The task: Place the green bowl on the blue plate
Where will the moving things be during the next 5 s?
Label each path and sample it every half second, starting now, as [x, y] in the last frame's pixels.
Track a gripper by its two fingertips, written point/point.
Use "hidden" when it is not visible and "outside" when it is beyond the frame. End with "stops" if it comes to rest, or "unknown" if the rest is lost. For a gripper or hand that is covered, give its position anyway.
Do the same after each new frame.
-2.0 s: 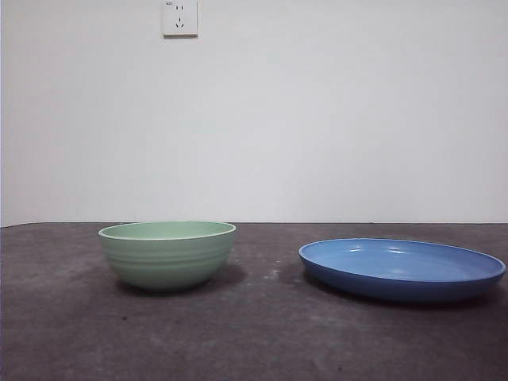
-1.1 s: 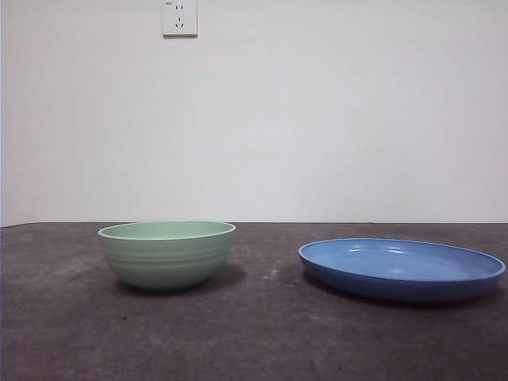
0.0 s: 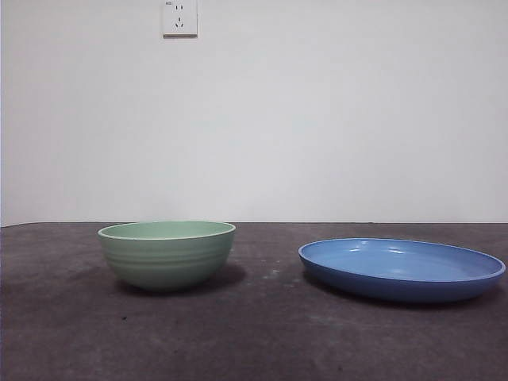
green bowl: [167, 255] [167, 255] [167, 255] [167, 255] [167, 255] [167, 255] [167, 255] [166, 255] [165, 255] [175, 241] [242, 148]
left gripper: outside outside outside outside [32, 66]/[89, 22] [77, 159]/[135, 143] [94, 228]/[149, 219] [99, 247]/[136, 241] [108, 242]/[120, 240] [119, 230]/[131, 229] [185, 144]/[195, 142]

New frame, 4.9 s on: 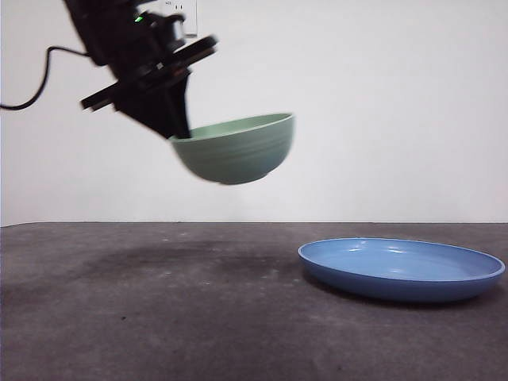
green bowl: [233, 148] [307, 148] [364, 195] [380, 228] [385, 237] [395, 247] stops
left gripper: [176, 143]/[187, 141] [247, 148]/[257, 146] [303, 194]/[312, 193] [319, 223]/[327, 222] [323, 230]/[331, 230] [324, 234]/[341, 230] [308, 212]/[338, 202] [272, 85]/[305, 68] [217, 31]/[250, 7] [166, 43]/[197, 5] [148, 55]/[171, 2]

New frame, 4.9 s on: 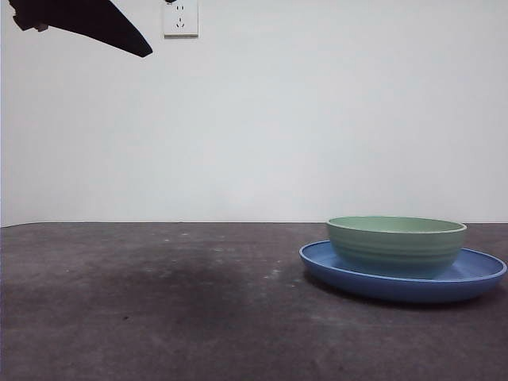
green bowl: [396, 247] [396, 247] [396, 247] [396, 247] [396, 247] [392, 239] [357, 202] [301, 176] [247, 233] [243, 245] [243, 246]
blue plate: [403, 271] [403, 271] [403, 271] [403, 271] [403, 271] [400, 263] [362, 225] [302, 199] [248, 257] [246, 268] [246, 269]
right gripper: outside outside outside [468, 253]/[506, 271] [472, 262]/[497, 272] [472, 256]/[483, 260] [435, 220]/[443, 223] [377, 197]/[385, 200] [326, 251]/[334, 253] [317, 255]/[338, 266] [342, 176]/[375, 191]

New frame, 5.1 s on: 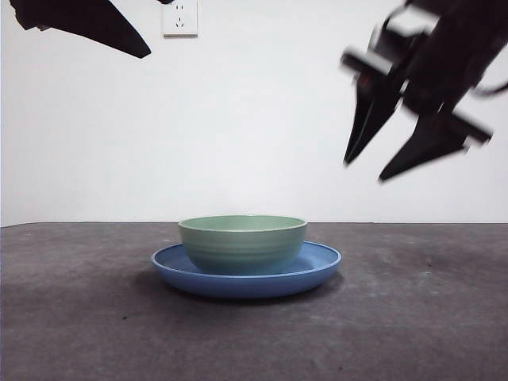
left gripper: [147, 56]/[169, 2] [147, 56]/[169, 2] [147, 56]/[169, 2] [156, 35]/[164, 23] [157, 34]/[163, 24] [144, 13]/[150, 6] outside outside outside outside outside
right gripper: [346, 165]/[380, 180] [421, 29]/[457, 56] [463, 1]/[496, 10] outside outside outside outside outside outside outside outside

